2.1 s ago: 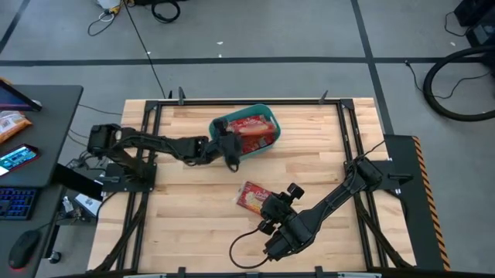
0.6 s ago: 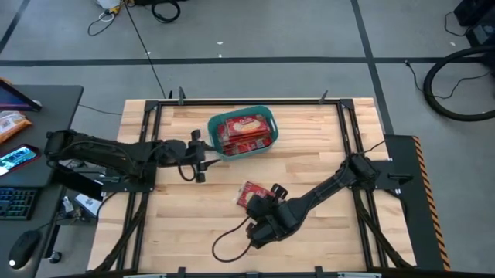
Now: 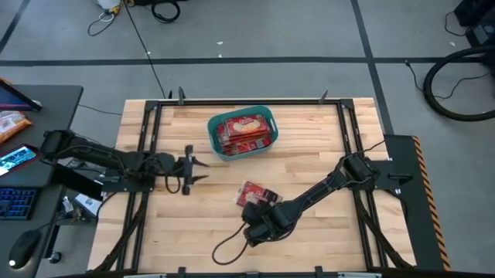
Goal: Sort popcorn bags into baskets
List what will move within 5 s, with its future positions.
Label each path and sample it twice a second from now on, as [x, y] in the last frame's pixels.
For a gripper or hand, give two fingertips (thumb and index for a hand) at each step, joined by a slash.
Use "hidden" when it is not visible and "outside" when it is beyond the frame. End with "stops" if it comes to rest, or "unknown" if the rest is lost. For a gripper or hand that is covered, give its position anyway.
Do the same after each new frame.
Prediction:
red popcorn bag: [255, 198] [255, 198] [255, 199] [254, 199] [244, 199] stops
robot's left gripper: [211, 165]/[210, 174] [209, 179]/[207, 188] [208, 188]/[206, 197] [208, 193]/[204, 202] [208, 194]/[205, 202] [213, 192]/[210, 201] [216, 195]/[213, 203] [218, 196]/[214, 204] [221, 198]/[217, 205] [221, 194]/[218, 201] [221, 193]/[218, 200]
robot's right gripper: [251, 214]/[254, 207] [267, 201]/[269, 194] [274, 199]/[277, 192] [275, 201]/[277, 194] [256, 199]/[258, 192] [259, 201]/[261, 194] [259, 204]/[260, 197] [258, 203]/[260, 196] [256, 201]/[258, 194] [257, 202]/[258, 195] [255, 196]/[257, 189]

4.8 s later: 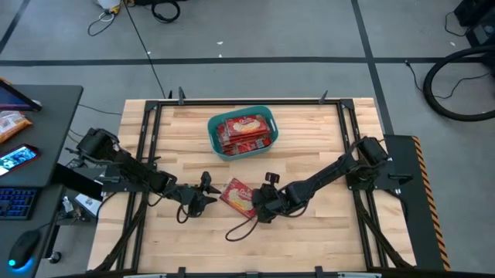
red popcorn bag: [241, 198] [241, 198] [241, 198] [241, 198] [241, 198] [241, 197] [243, 193] [247, 189] [249, 190] [250, 185] [250, 166]
robot's left gripper: [221, 193]/[218, 200] [221, 193]/[218, 200] [222, 194]/[219, 201] [223, 194]/[220, 201] [224, 195]/[220, 202] [230, 193]/[225, 200] [228, 192]/[227, 192] [235, 189]/[234, 189] [238, 188]/[238, 188] [229, 183]/[228, 188] [215, 184]/[214, 190]
robot's right gripper: [256, 198]/[257, 191] [255, 196]/[257, 189] [254, 197]/[256, 190] [253, 197]/[255, 190] [251, 197]/[252, 190] [250, 197]/[252, 190] [242, 204]/[243, 197] [244, 205]/[244, 196] [253, 198]/[254, 191] [258, 193]/[259, 191] [254, 172]/[255, 171]

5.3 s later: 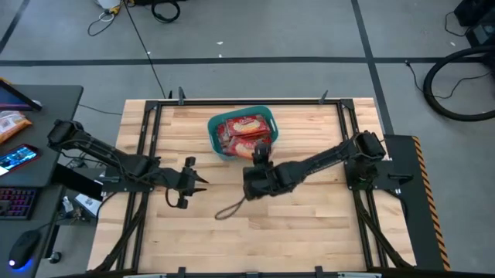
red popcorn bag: [248, 148] [248, 131] [245, 126] stops
robot's left gripper: [209, 183]/[208, 189] [207, 182]/[206, 189] [203, 181]/[202, 187] [203, 180]/[202, 187] [198, 178]/[197, 184] [193, 171]/[192, 178] stops
robot's right gripper: [253, 155]/[253, 154] [248, 136]/[248, 135] [250, 129]/[249, 125] [262, 133]/[262, 127] [272, 137]/[274, 131] [282, 142]/[285, 137] [294, 140]/[296, 136] [296, 144]/[298, 140] stops

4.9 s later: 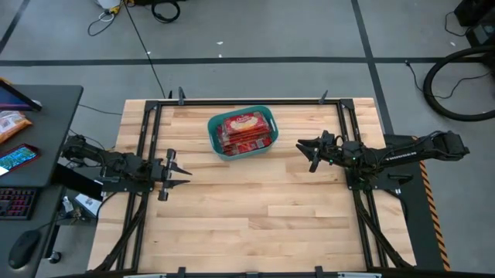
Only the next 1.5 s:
human hand: outside [0, 275]/[5, 259] [3, 258]/[19, 233] [4, 259]/[19, 234]

